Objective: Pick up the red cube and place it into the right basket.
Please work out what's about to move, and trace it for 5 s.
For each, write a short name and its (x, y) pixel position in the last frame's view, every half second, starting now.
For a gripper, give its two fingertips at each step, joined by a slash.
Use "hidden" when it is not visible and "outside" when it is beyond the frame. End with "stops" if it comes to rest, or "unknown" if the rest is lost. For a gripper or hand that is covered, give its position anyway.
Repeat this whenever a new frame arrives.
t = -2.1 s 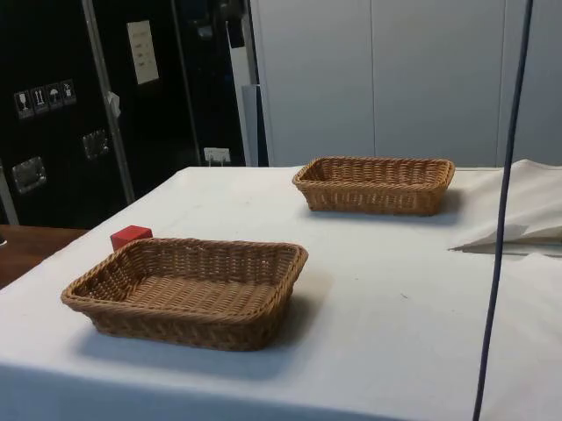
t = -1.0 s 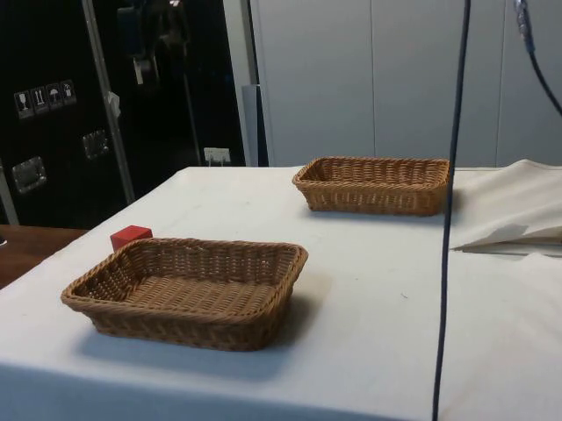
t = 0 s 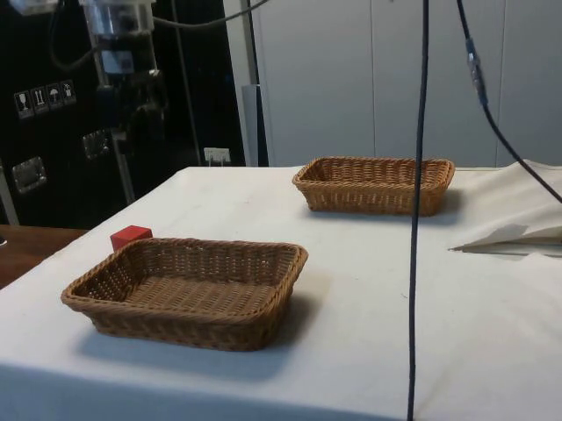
black two-finger gripper: (125, 151)/(158, 134) (114, 172)/(148, 154) (103, 194)/(138, 174) (101, 218)/(135, 197) (104, 240)/(138, 217) (104, 245)/(139, 221) (96, 235)/(133, 213) (106, 237)/(141, 215) (116, 248)/(148, 225) (114, 258)/(142, 237) (120, 246)/(141, 231)

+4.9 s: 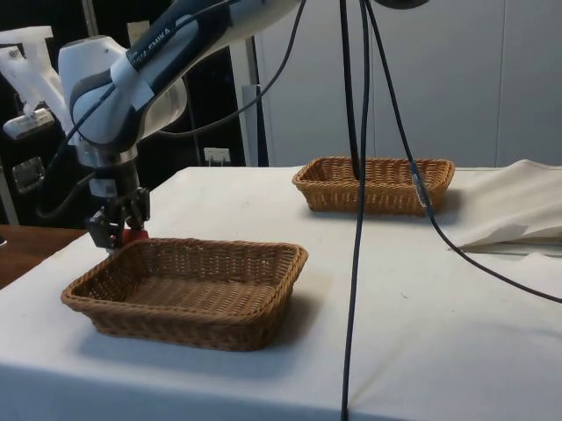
red cube: (130, 244) (137, 208) (148, 176) (153, 158) (156, 144) (167, 138) (178, 135) (191, 131) (207, 128) (229, 124) (254, 123)
black two-finger gripper: (119, 253)/(140, 238) (126, 218)/(146, 203) (136, 185)/(156, 172) (142, 166)/(162, 153) (146, 152)/(165, 139) (157, 146)/(176, 133) (169, 143)/(187, 131) (183, 138)/(199, 126) (198, 135)/(214, 124) (221, 131)/(236, 120) (247, 130)/(259, 118)

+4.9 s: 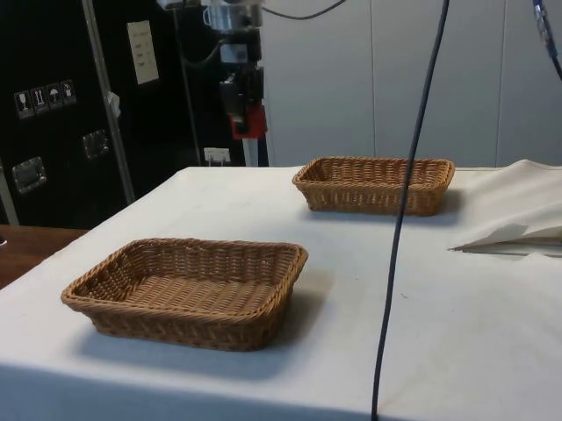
red cube: (249, 122) (274, 125) (298, 135) (323, 145) (345, 156) (352, 167) (360, 179) stops
black two-finger gripper: (241, 129)/(254, 118) (268, 133)/(278, 121) (292, 143)/(301, 131) (317, 154)/(325, 141) (339, 164)/(347, 150) (345, 171)/(355, 155) (352, 177)/(363, 160) (336, 170)/(347, 153) (319, 162)/(331, 146) (303, 157)/(315, 141) (292, 160)/(304, 144)

